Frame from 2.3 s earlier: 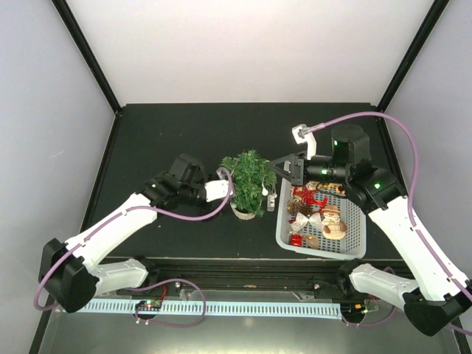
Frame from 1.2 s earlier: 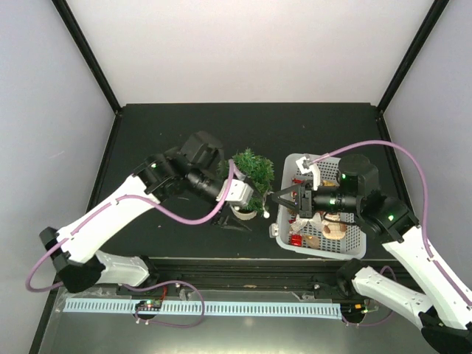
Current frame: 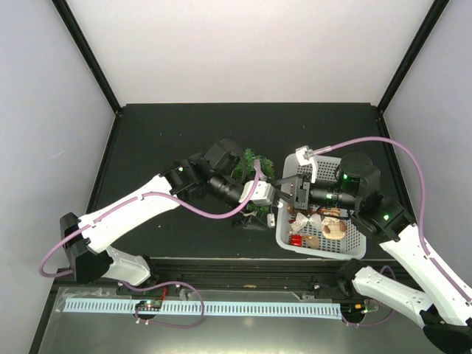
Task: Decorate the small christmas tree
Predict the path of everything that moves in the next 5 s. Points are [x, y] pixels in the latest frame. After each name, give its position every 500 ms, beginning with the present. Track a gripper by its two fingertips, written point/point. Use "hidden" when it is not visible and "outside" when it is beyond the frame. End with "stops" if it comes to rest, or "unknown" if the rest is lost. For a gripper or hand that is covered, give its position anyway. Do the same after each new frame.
string lights with battery box: [257, 196] [255, 200] [250, 202] [244, 204] [238, 205] [237, 201] [236, 196] [236, 192] [235, 187] [237, 185] [244, 179]
robot's left gripper: [277, 206]/[269, 230] [274, 222]/[274, 222] [258, 220]/[258, 220] [242, 228]/[242, 228] [218, 228]/[218, 228] [204, 221]/[204, 221] [195, 189]/[195, 189] [200, 168]/[200, 168] [201, 158]/[201, 158] [203, 158]/[203, 158] [210, 166]/[210, 166]
robot's right gripper: [267, 187]/[267, 187] [266, 187]/[266, 187] [263, 192]/[264, 192] [262, 190]/[265, 187] [261, 188]/[264, 185] [258, 187]/[263, 185] [257, 187]/[261, 185] [254, 197]/[260, 194] [253, 225]/[259, 222] [259, 210]/[264, 208] [269, 189]/[274, 188]

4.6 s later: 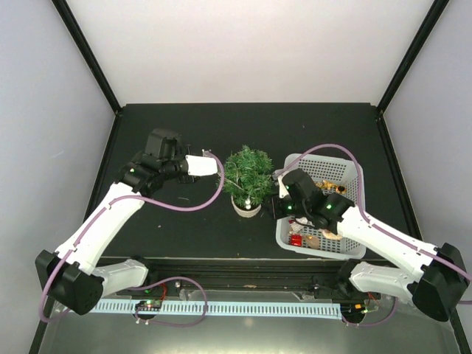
string lights with battery box: [238, 184] [246, 178] stops
robot's left gripper: [204, 160]/[204, 160] [213, 165]/[213, 165] [217, 163]/[217, 163] [214, 152]/[214, 152] [220, 157]/[220, 157] [217, 148]/[217, 148] [221, 158]/[225, 172] [218, 156]/[225, 181] [204, 135]/[216, 162] [192, 141]/[206, 169] [186, 158]/[201, 185]
robot's right gripper: [262, 204]/[267, 203] [272, 187]/[278, 187] [275, 176]/[281, 176] [272, 177]/[278, 176] [271, 176]/[277, 176] [271, 177]/[276, 177] [270, 178]/[276, 177] [271, 177]/[277, 176] [271, 176]/[278, 176] [274, 179]/[284, 178] [289, 182]/[302, 183]

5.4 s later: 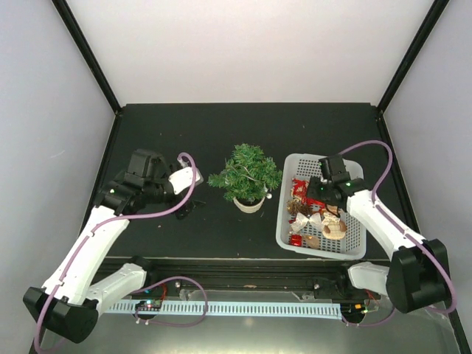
brown pine cone: [305, 210] [305, 210] [305, 210] [305, 210] [305, 210] hidden hidden hidden hidden [303, 178] [291, 173]
robot's left gripper: [190, 179]/[203, 204] [182, 182]/[198, 207] [183, 184]/[199, 209] [186, 186]/[200, 211] [187, 186]/[201, 212] [187, 186]/[201, 212] stops
robot's right gripper: [308, 189]/[321, 193] [325, 185]/[337, 192] [310, 192]/[322, 196] [305, 207]/[317, 211] [307, 217]/[318, 221] [302, 207]/[318, 213] [301, 210]/[314, 214] [304, 209]/[313, 212] [308, 197]/[316, 199] [304, 187]/[313, 188] [284, 171]/[292, 170]

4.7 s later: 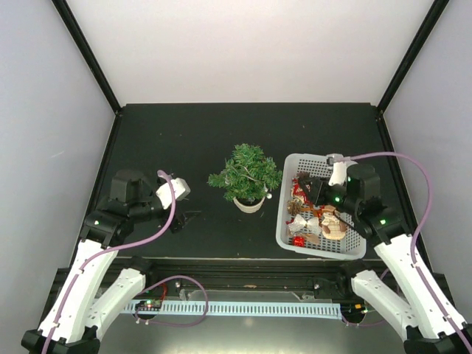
brown pine cone: [303, 178] [280, 169] [263, 165] [259, 164] [256, 167] [254, 169] [253, 167] [250, 165] [254, 169] stops
robot's right gripper: [299, 181]/[307, 181] [275, 168]/[283, 167] [260, 170]/[267, 168] [255, 168]/[263, 166] [251, 168]/[261, 166] [255, 163]/[264, 161] [251, 167]/[255, 166] [250, 171]/[254, 170] [258, 172]/[262, 171] [257, 168]/[261, 167] [251, 163]/[254, 162]

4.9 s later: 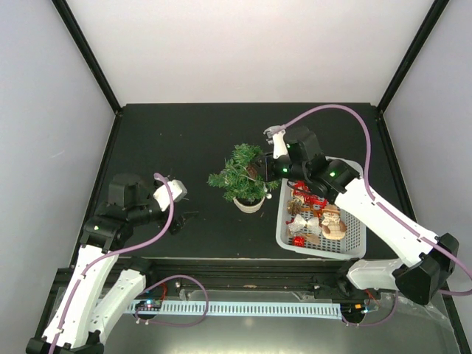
white ribbon bow: [305, 224] [305, 224] [305, 224] [305, 224] [305, 224] [305, 224] [305, 224] [305, 224] [304, 224] [311, 203] [289, 176]
robot's left gripper: [181, 189]/[197, 213] [181, 189]/[197, 213] [180, 188]/[196, 213] [180, 188]/[196, 212] [181, 187]/[197, 210] [182, 187]/[198, 210] [183, 185]/[199, 207] [185, 181]/[200, 203] [187, 182]/[202, 204] stops
robot's right gripper: [251, 163]/[255, 162] [252, 169]/[256, 168] [254, 168]/[258, 167] [271, 161]/[284, 158] [301, 188]/[314, 190] [309, 200]/[320, 205] [309, 208]/[320, 214] [311, 211]/[322, 216] [312, 223]/[312, 223] [321, 202]/[321, 202] [305, 160]/[305, 160]

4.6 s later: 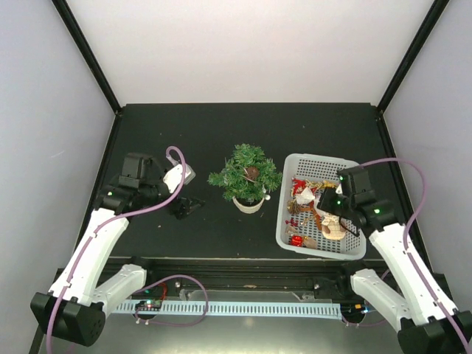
small potted Christmas tree: [246, 178] [246, 178] [246, 178] [248, 178] [251, 177] [248, 177] [240, 175] stops
string lights with battery box: [249, 179] [249, 179] [249, 179] [249, 179] [251, 179] [245, 180] [236, 176] stops
brown pine cone: [251, 173] [251, 173] [251, 173] [252, 173] [253, 173] [243, 172] [230, 162] [229, 157] stops
white ribbon bow: [312, 201] [286, 173] [277, 164] [278, 167] [277, 168] [276, 171] [273, 175] [266, 175] [254, 168] [251, 168] [248, 167]
robot's left gripper: [189, 182]/[203, 204] [189, 179]/[203, 200] [198, 174]/[209, 197] [217, 177]/[231, 200] [219, 172]/[236, 192] [206, 160]/[225, 180] [200, 143]/[221, 161] [200, 130]/[221, 146] [192, 127]/[214, 143] [186, 128]/[209, 144] [184, 131]/[208, 146]
robot's right gripper: [322, 199]/[322, 199] [298, 158]/[298, 158] [288, 159]/[288, 159] [290, 163]/[290, 163] [289, 164]/[289, 164] [288, 165]/[288, 165] [283, 171]/[283, 171] [278, 168]/[278, 168] [259, 159]/[259, 159] [254, 161]/[254, 161] [255, 162]/[255, 162]

